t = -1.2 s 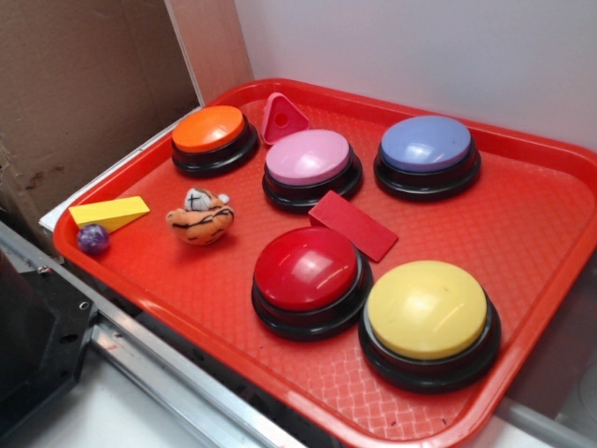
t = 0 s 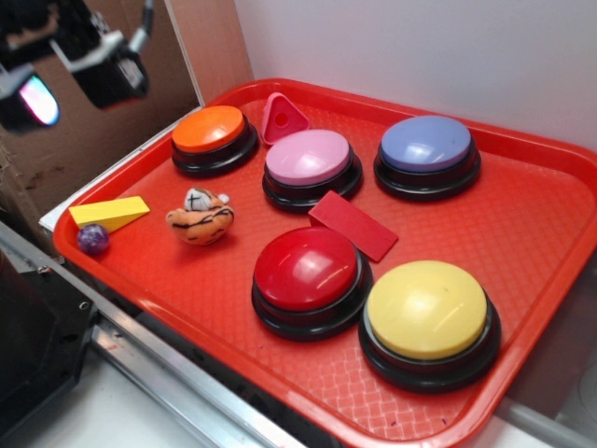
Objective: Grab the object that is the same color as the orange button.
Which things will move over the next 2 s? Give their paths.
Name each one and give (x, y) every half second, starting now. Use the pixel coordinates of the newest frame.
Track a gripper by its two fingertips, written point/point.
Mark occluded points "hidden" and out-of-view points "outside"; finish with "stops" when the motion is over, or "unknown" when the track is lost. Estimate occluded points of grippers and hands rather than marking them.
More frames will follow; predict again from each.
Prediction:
orange plush tiger: (200, 218) (200, 218) (204, 217) (207, 211) (176, 161)
robot's right gripper: (54, 107)/(125, 87) (142, 191)/(211, 163) (174, 228)/(242, 208) (201, 231)/(252, 215) (179, 179)/(219, 170)

